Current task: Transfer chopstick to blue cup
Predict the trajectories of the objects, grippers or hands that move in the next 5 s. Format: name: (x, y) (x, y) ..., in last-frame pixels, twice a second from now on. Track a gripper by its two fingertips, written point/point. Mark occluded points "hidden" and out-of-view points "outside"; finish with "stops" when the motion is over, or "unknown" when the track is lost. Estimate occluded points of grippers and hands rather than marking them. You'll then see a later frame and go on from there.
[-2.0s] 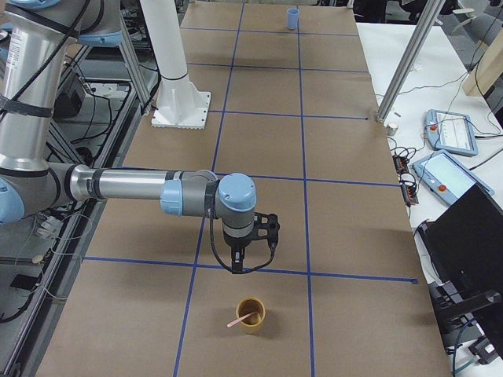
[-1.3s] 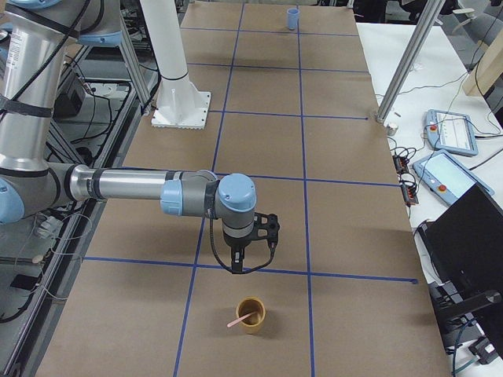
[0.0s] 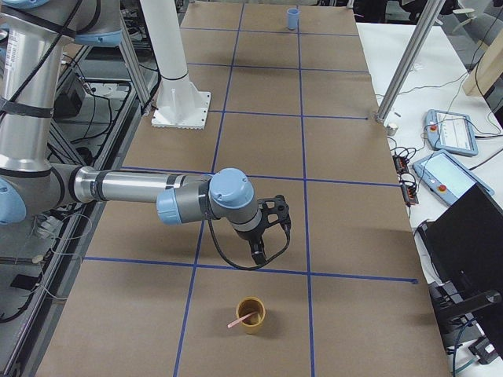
blue cup: (292, 19) (292, 19) (292, 19) (292, 19) (292, 19) (292, 19) (294, 16) (298, 10) (298, 19) (290, 56) (283, 93)
left gripper: (261, 263)/(261, 243) (269, 246)/(269, 227) (273, 237)/(273, 219) stops
right gripper: outside outside outside outside outside outside (292, 13)/(292, 10) outside (298, 11)/(298, 8) (291, 48)/(291, 45) (283, 84)/(283, 81)

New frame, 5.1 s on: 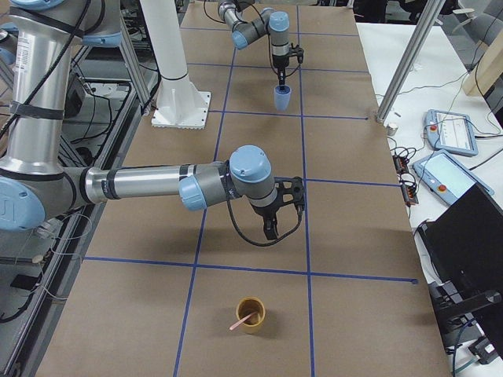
blue cup: (282, 97) (276, 105) stops
left gripper: (272, 239)/(272, 221) (272, 239)/(272, 221) (272, 240)/(272, 221) (272, 240)/(272, 221) (271, 240)/(271, 221) (264, 247)/(264, 228) (257, 255)/(257, 236) (259, 269)/(256, 252) (264, 285)/(257, 269) (269, 302)/(258, 287) (262, 314)/(249, 299)
right gripper: (282, 89)/(282, 86) (276, 96)/(276, 93) (275, 92)/(275, 87) (274, 85)/(274, 79) (273, 79)/(273, 71) outside outside outside outside outside outside

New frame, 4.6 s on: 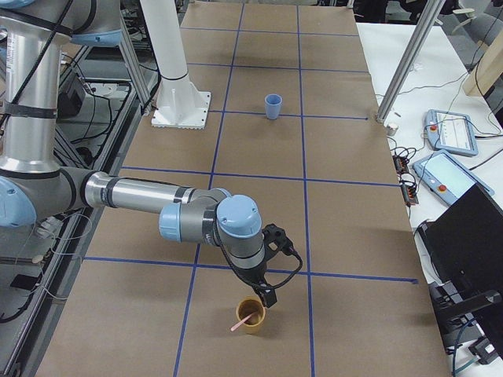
tan cup: (251, 315) (251, 315) (251, 315) (251, 315) (251, 315) (253, 315) (259, 316) (264, 316) stops
left gripper: (270, 306)/(258, 292) (259, 317)/(245, 302) (248, 327)/(233, 312) (239, 336)/(224, 322) (238, 336)/(230, 329) (237, 335)/(232, 330) (235, 330)/(230, 326) (234, 326)/(229, 322) (231, 324)/(226, 321) (226, 327)/(222, 323) (222, 330)/(218, 326)

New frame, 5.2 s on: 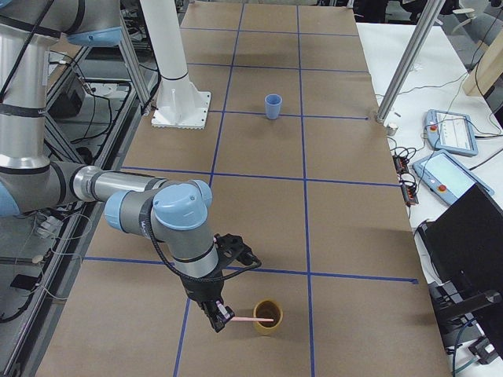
pink chopstick: (248, 319) (275, 279) (293, 252) hidden hidden hidden (277, 94) (274, 95) (271, 96) stops
left gripper: (220, 331)/(216, 327) (249, 291)/(245, 287) (274, 246)/(270, 242) (290, 187)/(286, 185) (298, 136)/(294, 135) (290, 108)/(285, 108) (280, 93)/(276, 93) (275, 92)/(271, 92) (270, 90)/(266, 90) (271, 89)/(264, 90) (273, 88)/(263, 89)

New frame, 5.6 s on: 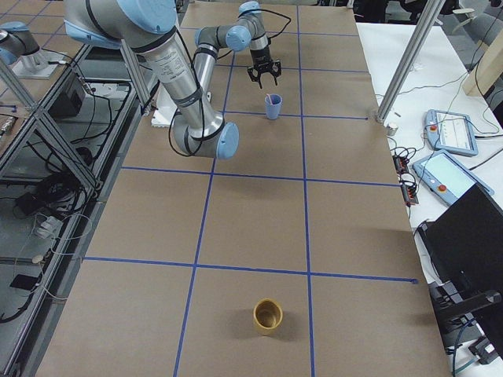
left gripper: (277, 86)/(262, 89) (297, 80)/(278, 83) (318, 84)/(295, 87) (331, 129)/(304, 128) (339, 182)/(309, 175) (327, 225)/(301, 212) (293, 257)/(278, 241) (259, 289)/(256, 270) (247, 300)/(248, 280) stops

